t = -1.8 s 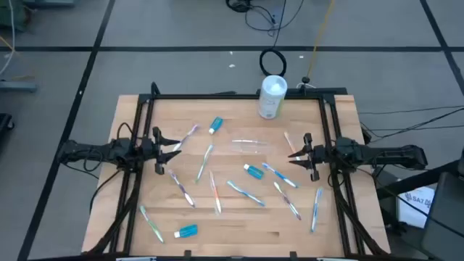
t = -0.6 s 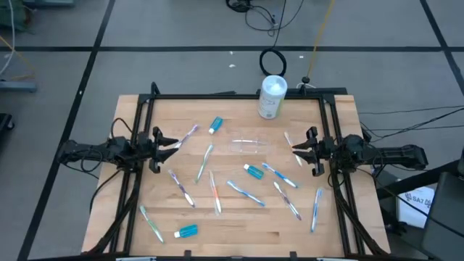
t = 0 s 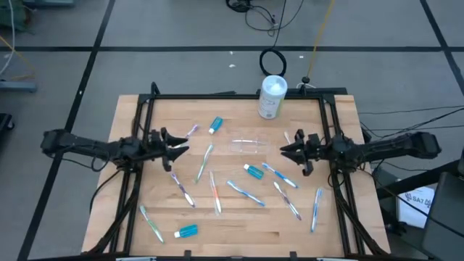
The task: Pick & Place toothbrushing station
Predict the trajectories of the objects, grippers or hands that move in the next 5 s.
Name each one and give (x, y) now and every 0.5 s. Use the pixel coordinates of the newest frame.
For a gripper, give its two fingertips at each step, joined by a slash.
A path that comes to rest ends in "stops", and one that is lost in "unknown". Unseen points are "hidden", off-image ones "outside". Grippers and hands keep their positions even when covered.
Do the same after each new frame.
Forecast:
purple and white toothbrush: (186, 138) (186, 138) (186, 138) (186, 137) (186, 136) (196, 129) (208, 136) (220, 147) (230, 155) (238, 157) (239, 158)
robot's left gripper: (189, 141)/(191, 148) (189, 134)/(193, 140) (182, 134)/(188, 138) (183, 136)/(189, 140) (186, 136)/(187, 137) (198, 128)/(199, 129) (203, 137)/(203, 137) (217, 146)/(217, 147) (233, 157)/(233, 157) (239, 159)/(239, 159) (239, 158)/(240, 160)
robot's right gripper: (281, 152)/(280, 149) (272, 152)/(272, 149) (272, 153)/(272, 150) (272, 153)/(272, 149) (272, 153)/(272, 149) (272, 153)/(272, 149) (271, 148)/(271, 145) (256, 157)/(255, 150) (242, 161)/(241, 153) (242, 160)/(241, 155) (241, 157)/(241, 156)

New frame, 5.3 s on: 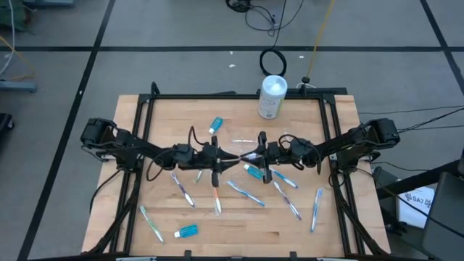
purple and white toothbrush: (239, 159) (244, 162) (236, 161) (234, 161) (234, 155) (235, 142) (236, 129) (237, 129) (239, 132) stops
robot's left gripper: (239, 158)/(240, 162) (239, 158)/(240, 166) (238, 160)/(239, 168) (238, 159)/(238, 163) (238, 160)/(238, 162) (237, 147)/(237, 147) (237, 122)/(238, 123) (241, 127)/(241, 127) (238, 131)/(241, 133) (235, 129)/(238, 132) (221, 132)/(224, 135)
robot's right gripper: (241, 158)/(241, 158) (246, 158)/(246, 158) (237, 158)/(237, 158) (236, 158)/(236, 157) (236, 160)/(236, 157) (248, 163)/(248, 157) (254, 163)/(255, 159) stops

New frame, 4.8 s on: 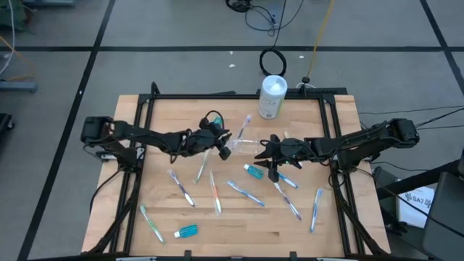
robot's left gripper: (229, 130)/(231, 134) (212, 136)/(214, 140) (204, 143)/(206, 146) (204, 144)/(206, 147) (205, 145)/(206, 148) (210, 140)/(211, 143) (210, 125)/(215, 132) (210, 127)/(215, 133) (212, 128)/(214, 131) (211, 130)/(216, 135) (212, 132)/(215, 136)
robot's right gripper: (254, 163)/(255, 159) (256, 164)/(256, 160) (256, 163)/(256, 159) (249, 172)/(249, 164) (253, 178)/(253, 169) (250, 171)/(252, 163) stops

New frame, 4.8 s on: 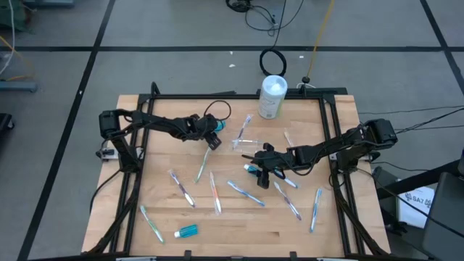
small blue mouthwash bottle: (217, 128) (217, 128) (217, 129) (217, 140) (221, 157) (223, 162) stops
robot's left gripper: (210, 129)/(215, 134) (212, 132)/(215, 136) (210, 132)/(212, 136) (208, 142)/(210, 145) (216, 163)/(217, 167) (214, 166)/(216, 169) (216, 164)/(218, 168) stops
robot's right gripper: (249, 172)/(251, 164) (249, 172)/(251, 164) (249, 172)/(251, 164) (240, 181)/(239, 171) (231, 189)/(228, 180) (222, 176)/(220, 168) (220, 170)/(218, 162) (220, 162)/(219, 158) stops

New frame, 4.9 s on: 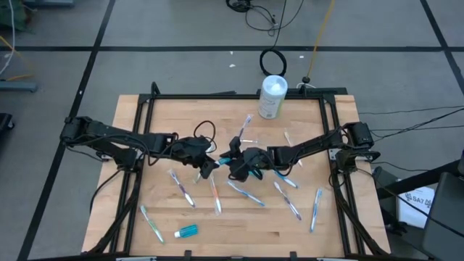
small blue mouthwash bottle: (225, 160) (227, 159) (230, 158) (238, 155) (256, 152) (251, 153) (250, 154) (245, 158) (244, 159) (244, 158) (242, 152)
robot's left gripper: (217, 163)/(219, 166) (217, 162)/(219, 165) (221, 155)/(224, 162) (228, 151)/(228, 159) (234, 144)/(234, 154) (242, 148)/(242, 159) (243, 151)/(243, 162) (244, 152)/(243, 163) (244, 154)/(243, 164) (244, 156)/(244, 162) (242, 148)/(243, 153)
robot's right gripper: (221, 160)/(220, 156) (222, 160)/(221, 156) (226, 161)/(225, 158) (234, 154)/(234, 150) (253, 154)/(254, 149) (245, 155)/(245, 151) (245, 156)/(245, 152) (238, 161)/(238, 157) (238, 161)/(238, 157) (238, 161)/(238, 157) (249, 156)/(250, 146)

